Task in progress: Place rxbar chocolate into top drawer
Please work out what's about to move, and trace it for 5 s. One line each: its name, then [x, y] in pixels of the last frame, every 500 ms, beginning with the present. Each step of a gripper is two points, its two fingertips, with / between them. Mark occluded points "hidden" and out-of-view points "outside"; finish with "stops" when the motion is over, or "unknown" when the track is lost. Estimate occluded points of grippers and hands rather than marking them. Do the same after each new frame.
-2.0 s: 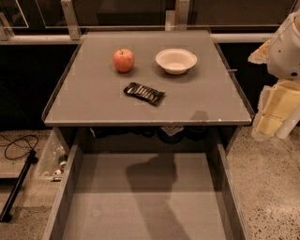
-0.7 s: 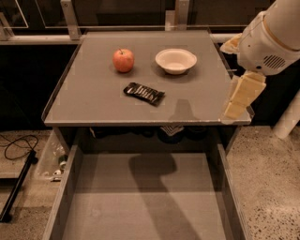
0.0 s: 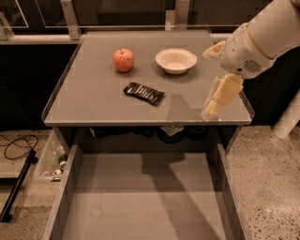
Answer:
robot gripper: [207, 116]/[204, 55] [193, 118]/[189, 65] [182, 120]/[180, 71] [171, 118]/[173, 74] [159, 110]/[166, 72] [153, 109]/[165, 72] [148, 110]/[164, 74] [143, 109]/[160, 75] [136, 108]/[154, 75] [132, 107]/[151, 76] [135, 104]/[150, 78]

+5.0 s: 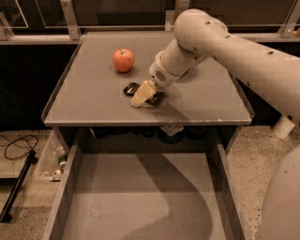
black chocolate rxbar: [144, 94] [144, 93] [148, 90] [148, 91] [148, 91] [154, 91] [161, 92] [181, 94] [197, 108] [205, 129] [202, 154]
robot gripper: [135, 104]/[150, 78] [136, 100]/[148, 80] [142, 94]/[147, 85] [142, 94]/[147, 85] [142, 95]/[148, 86] [149, 95]/[154, 85] [156, 95]/[161, 84] [175, 96]/[180, 85] [191, 110]/[196, 98] [199, 133]/[205, 119] [195, 157]/[200, 142]

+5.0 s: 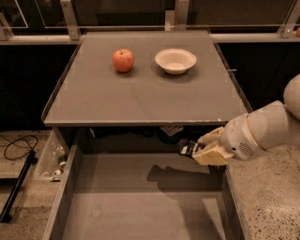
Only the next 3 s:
black chocolate rxbar: [202, 154] [189, 166] [182, 174] [176, 180] [171, 186] [165, 182] [165, 180]
robot gripper: [195, 157]/[200, 142] [183, 169]/[187, 154] [175, 177]/[180, 162] [169, 183]/[176, 168] [164, 189]/[172, 174] [158, 185]/[167, 169] [157, 184]/[166, 168]

